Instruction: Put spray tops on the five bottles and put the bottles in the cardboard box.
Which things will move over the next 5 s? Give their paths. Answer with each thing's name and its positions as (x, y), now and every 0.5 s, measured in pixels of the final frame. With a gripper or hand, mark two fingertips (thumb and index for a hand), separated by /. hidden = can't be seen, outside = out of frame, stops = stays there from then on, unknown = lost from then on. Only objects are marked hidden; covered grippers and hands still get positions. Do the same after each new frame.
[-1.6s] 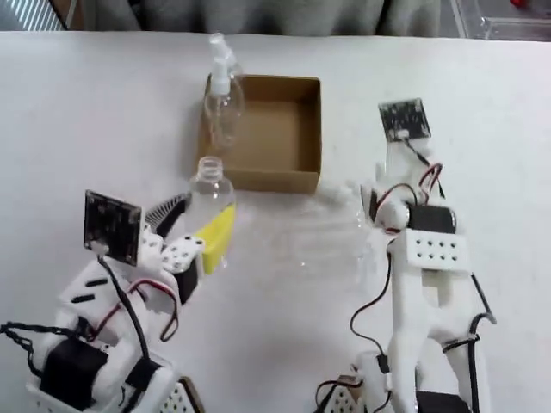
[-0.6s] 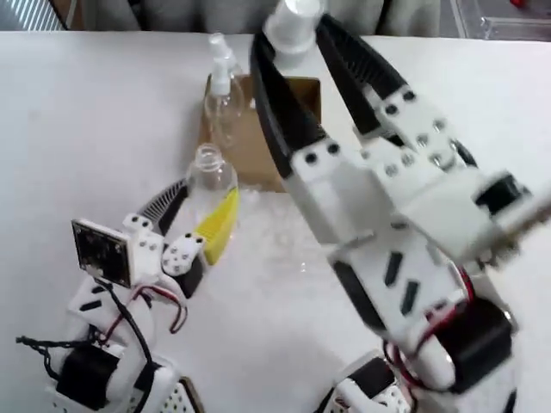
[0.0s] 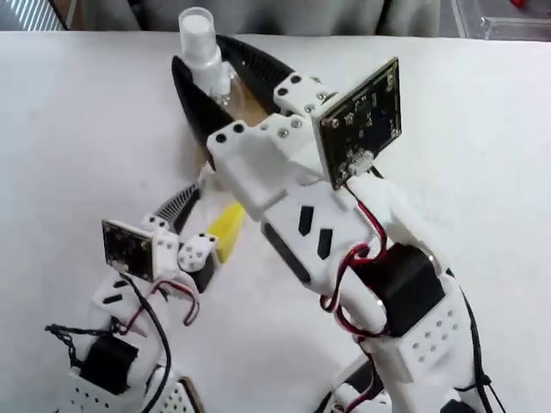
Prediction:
clear plastic bottle: (214, 211) (212, 211) (209, 211) (209, 211) (209, 211) (210, 211) (211, 210) (210, 206) (208, 198) stops
white spray top: (201, 52) (199, 73) (197, 94) (197, 113) (195, 131) (197, 140) (201, 144) (199, 147) (192, 148) hidden hidden
left gripper: (197, 183)/(240, 200) (193, 184)/(235, 201) (189, 184)/(231, 202) (189, 184)/(231, 202) (189, 184)/(231, 202) (190, 184)/(231, 202) (192, 183)/(231, 201) (191, 182)/(231, 196) stops
right gripper: (176, 58)/(217, 36) (176, 79)/(213, 59) (177, 99)/(210, 79) (177, 116)/(208, 97) (177, 135)/(206, 118) (182, 142)/(207, 127) (190, 141)/(210, 129) (192, 118)/(207, 109) (180, 77)/(191, 73) (165, 102)/(175, 97) (178, 117)/(187, 111)

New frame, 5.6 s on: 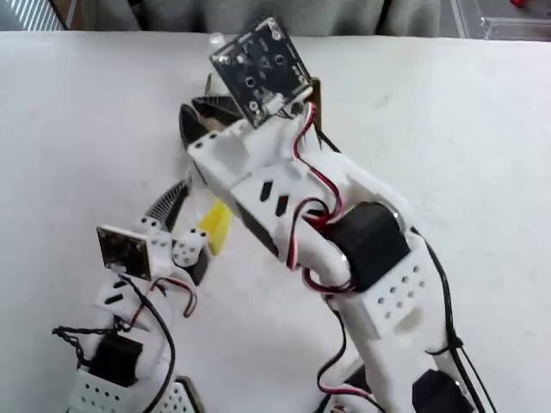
clear plastic bottle: (208, 199) (206, 196) (207, 191) (207, 183) (202, 183) (199, 175) (199, 163) (203, 150) (193, 124) (169, 104) (155, 116)
white spray top: hidden (189, 142) (182, 133) (176, 124) (163, 128) (155, 131) (149, 136) (161, 120) (175, 73) (174, 30) (158, 36)
left gripper: (187, 180)/(230, 190) (180, 178)/(223, 185) (177, 172)/(218, 174) (174, 167)/(215, 166) (167, 172)/(209, 170) (164, 169)/(205, 167) (163, 163)/(203, 161) (167, 148)/(207, 147) (176, 129)/(206, 128) (180, 120)/(194, 120) (174, 119)/(181, 120)
right gripper: (182, 105)/(193, 101) (234, 162)/(244, 158) (242, 212)/(250, 208) (216, 240)/(222, 235) (201, 240)/(207, 231) (220, 235)/(226, 226) (258, 224)/(266, 221) (318, 242)/(327, 239) (372, 273)/(382, 271) (381, 286)/(391, 284) (381, 287)/(390, 286)

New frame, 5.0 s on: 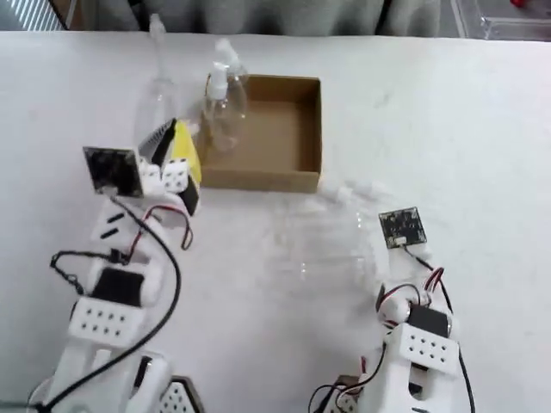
clear plastic bottle: (155, 116) (162, 116) (162, 116) (162, 116) (162, 116) (162, 116) (162, 119) (161, 123) (159, 126) stops
left gripper: (174, 119)/(181, 120) (120, 131)/(126, 132) (117, 105)/(123, 105) (134, 78)/(143, 77) (151, 60)/(168, 57) (147, 55)/(178, 53) (145, 66)/(182, 68) (145, 88)/(182, 96) (136, 88)/(171, 94) (121, 73)/(153, 71) (131, 72)/(162, 72)
human hand: outside outside outside outside (70, 411)/(83, 358) (94, 409)/(104, 344) (77, 409)/(82, 348) (34, 411)/(32, 362) (37, 411)/(38, 363) (69, 411)/(80, 354) (80, 411)/(91, 346)

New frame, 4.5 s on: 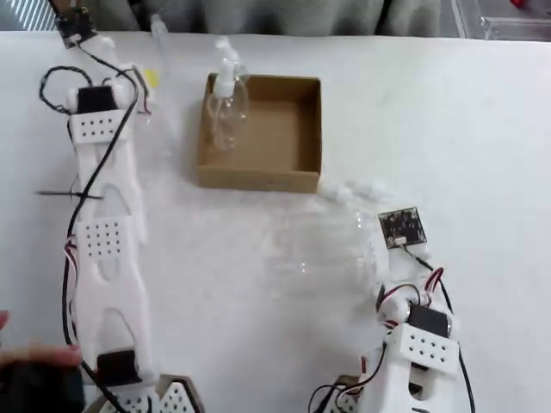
left gripper: (121, 73)/(153, 71) (131, 72)/(162, 72) (142, 71)/(170, 72) (147, 70)/(176, 71) (147, 70)/(178, 69) (148, 69)/(181, 67) (153, 74)/(175, 75) (152, 77)/(168, 77) (143, 67)/(160, 65) (149, 62)/(172, 60) (157, 71)/(180, 72)
human hand: (69, 411)/(80, 354) (80, 411)/(91, 346) (90, 411)/(102, 338) (100, 410)/(110, 331) (109, 409)/(116, 324) (119, 408)/(122, 318) (111, 408)/(111, 328) (78, 410)/(80, 341) (78, 410)/(83, 327) (116, 408)/(127, 313) (105, 411)/(127, 333)

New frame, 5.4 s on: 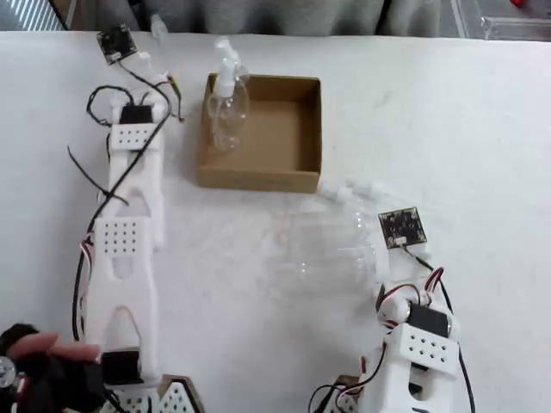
clear plastic bottle: (160, 127) (161, 130) (159, 138) (158, 140) (157, 141) (152, 144) (146, 148) stops
left gripper: (153, 76)/(172, 77) (150, 82)/(165, 82) (145, 71)/(157, 71) (140, 62)/(154, 61) (122, 66)/(134, 64) (128, 61)/(140, 60) (137, 60)/(149, 60) (136, 64)/(148, 64) (143, 78)/(156, 79) (149, 98)/(168, 102) (155, 112)/(187, 120)
right gripper: (381, 287)/(390, 286) (373, 289)/(383, 287) (378, 287)/(388, 285) (382, 280)/(391, 274) (378, 295)/(388, 290) (377, 301)/(387, 296) stops
human hand: (90, 411)/(99, 353) outside outside outside (77, 121)/(77, 68) (148, 103)/(181, 67) outside outside outside outside outside

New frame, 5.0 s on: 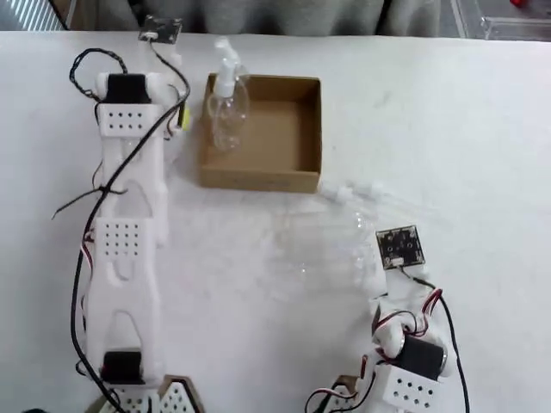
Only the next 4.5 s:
left gripper: (155, 112)/(187, 120) (150, 119)/(198, 132) (138, 105)/(188, 118) (141, 107)/(191, 118) (150, 122)/(190, 135) (148, 126)/(179, 136) (146, 129)/(168, 138) (124, 147)/(141, 154) (102, 165)/(114, 171) (100, 200)/(111, 205)
human hand: outside outside (47, 411)/(64, 393) (67, 411)/(82, 377) (98, 410)/(93, 394) outside outside outside outside outside

